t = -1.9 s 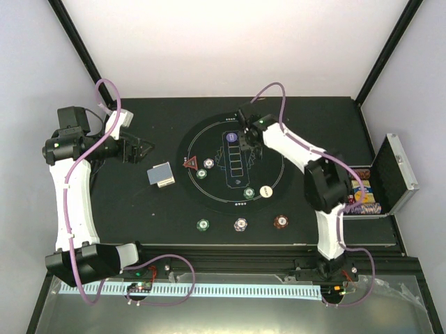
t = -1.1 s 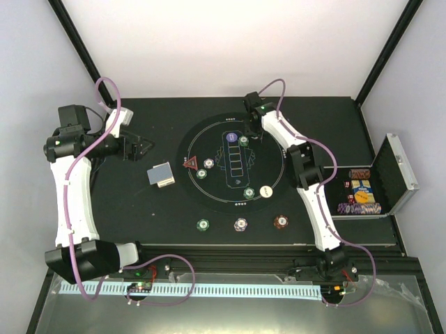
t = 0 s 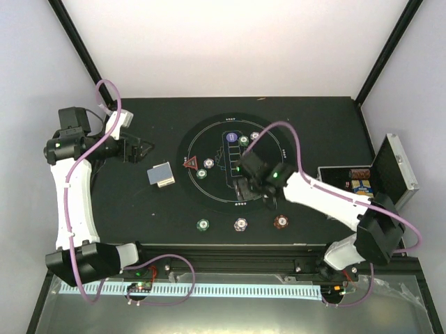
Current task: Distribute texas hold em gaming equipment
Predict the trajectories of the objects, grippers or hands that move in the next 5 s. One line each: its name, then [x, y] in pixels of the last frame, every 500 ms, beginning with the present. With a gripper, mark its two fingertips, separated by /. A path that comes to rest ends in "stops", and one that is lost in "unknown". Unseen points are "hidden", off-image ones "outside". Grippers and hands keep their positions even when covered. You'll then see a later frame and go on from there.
purple and white poker chip stack: [240, 225] hidden hidden hidden hidden hidden hidden hidden hidden [257, 181] [257, 181]
robot's right gripper: [238, 188]/[257, 182] [231, 228]/[250, 219] [232, 230]/[250, 221] [235, 225]/[246, 221] [235, 227]/[247, 220] [235, 225]/[245, 220] [235, 225]/[246, 219] [236, 224]/[245, 220] [238, 206]/[248, 202] [254, 176]/[263, 174] [252, 179]/[261, 177]

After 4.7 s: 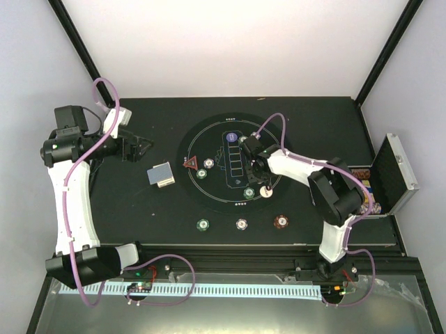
brown poker chip stack: [281, 221] [281, 221] [281, 221] [281, 221] [281, 221] [281, 221] [281, 221] [277, 214] [273, 206] [243, 181] [224, 172]
robot's right gripper: [253, 178]/[263, 175] [251, 180]/[262, 177] [258, 171]/[278, 168] [271, 204]/[293, 203] [273, 217]/[292, 217] [273, 217]/[289, 217] [274, 217]/[287, 217] [275, 217]/[285, 217] [272, 210]/[283, 209] [238, 175]/[248, 174] [215, 167]/[224, 165]

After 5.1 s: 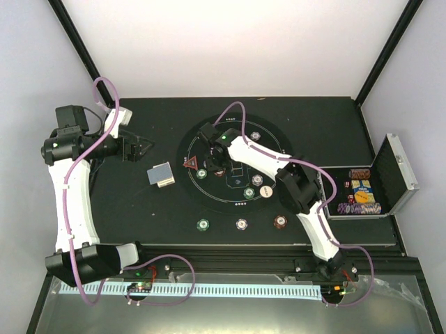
robot's right gripper: [214, 169]/[223, 167] [213, 175]/[222, 173] [211, 174]/[219, 172] [211, 172]/[223, 168] [248, 188]/[268, 184] [268, 216]/[290, 214] [270, 219]/[287, 218] [273, 219]/[285, 218] [274, 216]/[285, 216] [268, 160]/[279, 161] [269, 134]/[278, 135]

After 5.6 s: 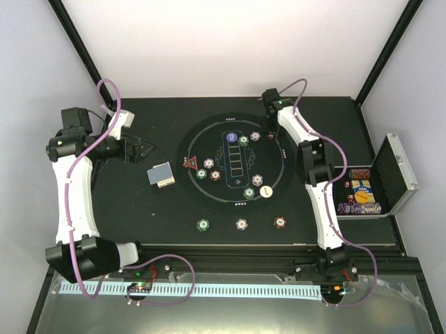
brown poker chip stack: [280, 223] [280, 223] [280, 223] [280, 223] [280, 223] hidden hidden hidden hidden [274, 174] [275, 177]
robot's left gripper: [137, 140]/[155, 146] [137, 140]/[155, 146] [138, 143]/[156, 149] [138, 144]/[156, 151] [138, 143]/[156, 150] [138, 143]/[156, 150] [138, 143]/[156, 150] [137, 143]/[156, 151] [136, 145]/[155, 154] [138, 158]/[152, 173] [140, 163]/[150, 182]
robot's right gripper: [268, 132]/[277, 133] [265, 130]/[280, 132] [264, 176]/[284, 175] [266, 218]/[285, 216] [268, 220]/[285, 219] [269, 220]/[285, 219] [274, 222]/[285, 221] [275, 222]/[285, 222] [270, 196]/[281, 196] [271, 172]/[280, 172] [269, 176]/[281, 177]

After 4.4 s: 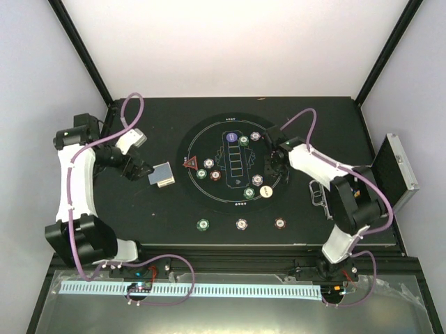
robot's left gripper: [138, 157]/[153, 171] [139, 162]/[150, 181] [145, 160]/[153, 182] [147, 159]/[152, 181] [149, 164]/[154, 185] [150, 166]/[154, 186] [152, 167]/[156, 187] stops
robot's right gripper: [270, 171]/[280, 171] [270, 176]/[280, 176] [263, 163]/[284, 164] [248, 168]/[271, 168] [243, 172]/[266, 172] [244, 175]/[267, 174] [244, 176]/[266, 175] stops

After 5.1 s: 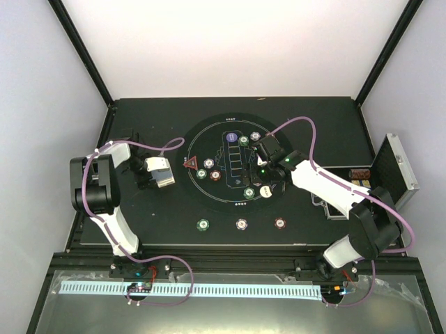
blue-backed deck of cards: [160, 173] [160, 173] [160, 172] [159, 171] [163, 172] [173, 175] [181, 177] [180, 178] [180, 181] [180, 182] [179, 185]
robot's left gripper: [152, 170]/[155, 188] [152, 171]/[155, 186] [152, 171]/[154, 184] [151, 171]/[153, 184] [154, 170]/[155, 185] [175, 170]/[174, 187] [177, 171]/[175, 188] [176, 169]/[175, 189] [183, 169]/[181, 196] [185, 176]/[183, 195] [183, 181]/[179, 202]
robot's right gripper: [241, 177]/[263, 177] [240, 177]/[260, 177] [238, 177]/[257, 177] [234, 176]/[252, 177] [219, 170]/[235, 173] [191, 177]/[202, 182] [183, 173]/[192, 179] [181, 175]/[183, 176] [182, 180]/[184, 181] [180, 181]/[181, 183] [180, 185]/[181, 187]

